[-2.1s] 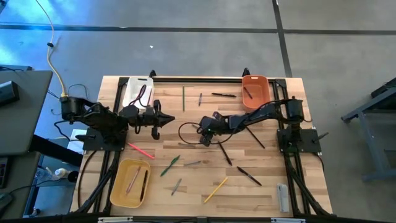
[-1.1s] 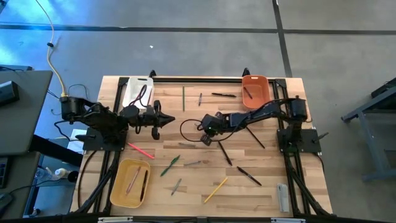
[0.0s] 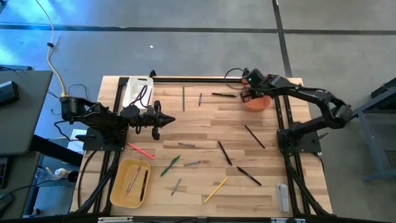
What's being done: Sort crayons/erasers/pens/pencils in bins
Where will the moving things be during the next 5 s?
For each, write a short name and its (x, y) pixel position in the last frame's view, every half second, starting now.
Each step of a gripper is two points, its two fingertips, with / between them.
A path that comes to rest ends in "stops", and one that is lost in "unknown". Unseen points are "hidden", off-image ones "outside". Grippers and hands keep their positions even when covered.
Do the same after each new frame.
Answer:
dark brown pencil: (255, 136) (255, 136) (255, 136) (255, 136) (255, 136) (255, 136) (255, 136) (255, 136) (255, 136) (248, 136) (219, 126)
robot's right gripper: (252, 93)/(253, 93) (256, 95)/(257, 95) (256, 98)/(257, 97) (257, 94)/(261, 92) (245, 95)/(246, 94) (237, 109)/(238, 109) (243, 123)/(243, 122) (252, 134)/(255, 131) (252, 136)/(253, 135) (245, 137)/(245, 137) (216, 125)/(216, 125)

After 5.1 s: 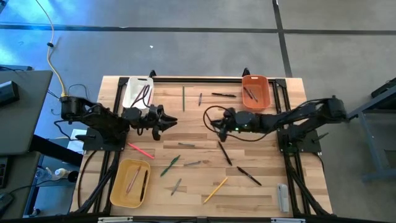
dark brown pencil: (213, 124) (192, 123) (184, 124) (183, 124) (178, 121) (167, 115) (143, 104) (137, 97) (138, 98) (142, 98) (143, 99)
robot's left gripper: (178, 120)/(177, 123) (184, 119)/(184, 124) (184, 118)/(184, 123) (184, 119)/(184, 120) (179, 115)/(179, 115) (171, 111)/(171, 111) (145, 96)/(145, 96) (143, 84)/(143, 84) (147, 87)/(147, 87) (147, 90)/(147, 90) (148, 91)/(149, 91)
robot's right gripper: (210, 123)/(210, 123) (189, 123)/(189, 123) (184, 124)/(184, 124) (184, 125)/(184, 124) (186, 128)/(188, 122) (203, 122)/(203, 121) (205, 123)/(205, 123) (205, 126)/(205, 126) (204, 132)/(204, 132) (205, 137)/(205, 137) (205, 137)/(205, 137)

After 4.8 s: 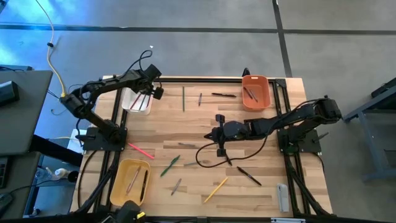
robot's left gripper: (148, 90)/(148, 90) (146, 87)/(149, 89) (157, 94)/(158, 94) (156, 115)/(156, 115) (155, 122)/(155, 122) (156, 124)/(156, 124) (156, 119)/(156, 119) stops
robot's right gripper: (205, 137)/(205, 137) (205, 137)/(205, 137) (204, 134)/(204, 134) (199, 134)/(199, 134) (198, 132)/(198, 132) (193, 134)/(193, 134) (190, 141)/(190, 138) (191, 145)/(192, 140) (193, 146)/(193, 141) (193, 146)/(194, 144) (190, 139)/(190, 139)

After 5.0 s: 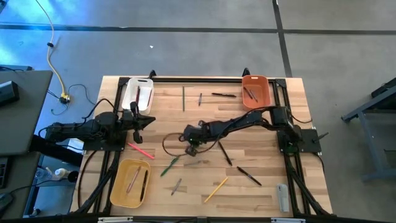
grey crayon: (185, 139) (177, 125) hidden hidden hidden hidden hidden hidden hidden hidden hidden
robot's right gripper: (190, 139)/(190, 139) (187, 124)/(188, 124) (192, 121)/(192, 121) (203, 116)/(204, 116) (213, 112)/(213, 111) (228, 99)/(228, 99) (247, 100)/(248, 100) (258, 102)/(258, 102) (257, 101)/(258, 101) (257, 99)/(257, 99) (255, 97)/(255, 97)

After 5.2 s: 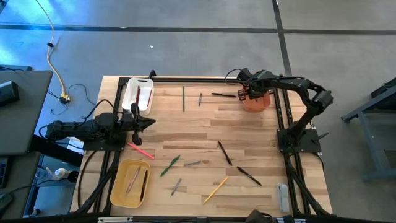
robot's right gripper: (254, 97)/(255, 97) (255, 97)/(256, 97) (254, 96)/(258, 95) (249, 91)/(249, 91) (233, 87)/(233, 87) (208, 86)/(208, 86) (187, 100)/(187, 100) (176, 115)/(176, 115) (176, 117)/(176, 117) (191, 127)/(191, 127) (220, 148)/(220, 147)

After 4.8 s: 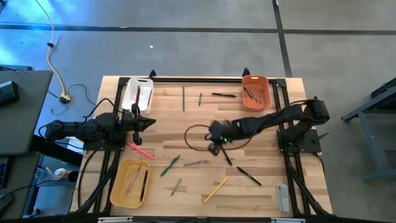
black pen: (225, 153) (225, 153) (225, 153) (222, 151) (187, 135) (181, 130) (181, 130) (181, 130) (180, 129) (173, 128) (157, 141)
robot's left gripper: (156, 121)/(156, 121) (157, 122)/(158, 124) (158, 122)/(158, 124) (157, 122)/(157, 124) (158, 123)/(158, 124) (163, 120)/(163, 125) (173, 119)/(172, 125) (180, 120)/(180, 126) (181, 123)/(181, 123) (179, 121)/(179, 121) (161, 145)/(161, 145)
robot's right gripper: (211, 140)/(211, 140) (224, 153)/(227, 150) (224, 154)/(228, 152) (220, 152)/(221, 152) (187, 136)/(187, 136) (180, 131)/(180, 130) (180, 131)/(180, 130) (180, 131)/(180, 130) (182, 135)/(182, 128) (201, 131)/(201, 128) (210, 129)/(210, 129)

